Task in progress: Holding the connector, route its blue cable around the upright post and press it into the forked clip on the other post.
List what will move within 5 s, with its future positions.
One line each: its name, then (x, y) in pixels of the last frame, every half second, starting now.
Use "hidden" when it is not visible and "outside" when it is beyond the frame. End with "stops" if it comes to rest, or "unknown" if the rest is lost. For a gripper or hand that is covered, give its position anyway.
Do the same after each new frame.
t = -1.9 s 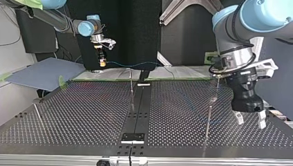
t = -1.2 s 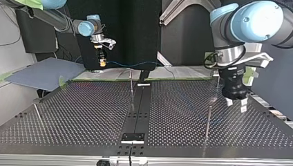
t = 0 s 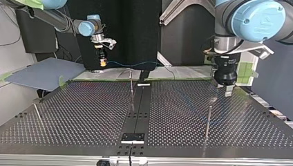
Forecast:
robot's left gripper: (225, 90) (224, 82) (223, 74) (222, 73) (222, 74) (211, 75) (206, 79) (191, 82) (189, 87) (187, 99) (192, 108)

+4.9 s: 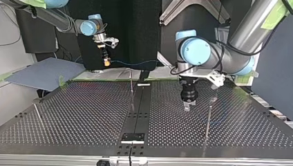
robot's left gripper: (190, 107) (193, 111) (195, 114) (195, 111) (191, 103) (191, 98) (187, 92) (183, 88) (181, 83) (180, 77) (176, 74)

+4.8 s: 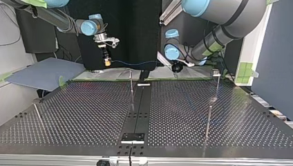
robot's left gripper: (178, 74) (174, 75) (173, 71) (167, 70) (159, 67) (151, 65) (146, 66) stops

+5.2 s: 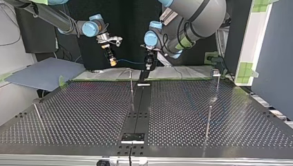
blue cable with connector: (184, 88) (184, 88) (182, 89) (180, 89) (179, 89) (178, 90) (176, 91) (175, 92) (174, 92) stops
robot's left gripper: (148, 67) (148, 68) (147, 69) (143, 68) (142, 69) (143, 67) (144, 72) (144, 76) (144, 76) (144, 76) (142, 79)
robot's right gripper: (114, 62) (113, 62) (109, 63) (105, 65) (102, 67) (102, 67) (101, 67) (100, 67) (100, 68) (99, 70) (97, 74)

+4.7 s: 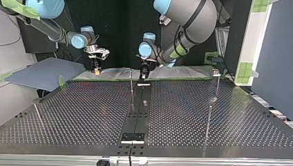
robot's left gripper: (143, 77) (142, 80) (142, 82) (142, 82) (144, 78) (140, 74) (138, 74) (137, 70) (135, 69) stops
robot's right gripper: (98, 72) (97, 75) (95, 77) stops

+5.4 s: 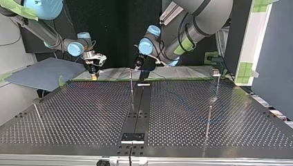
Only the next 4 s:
robot's left gripper: (136, 68) (137, 68) (138, 69) (139, 68) (142, 63) (145, 57) (149, 51) (154, 43) (159, 38)

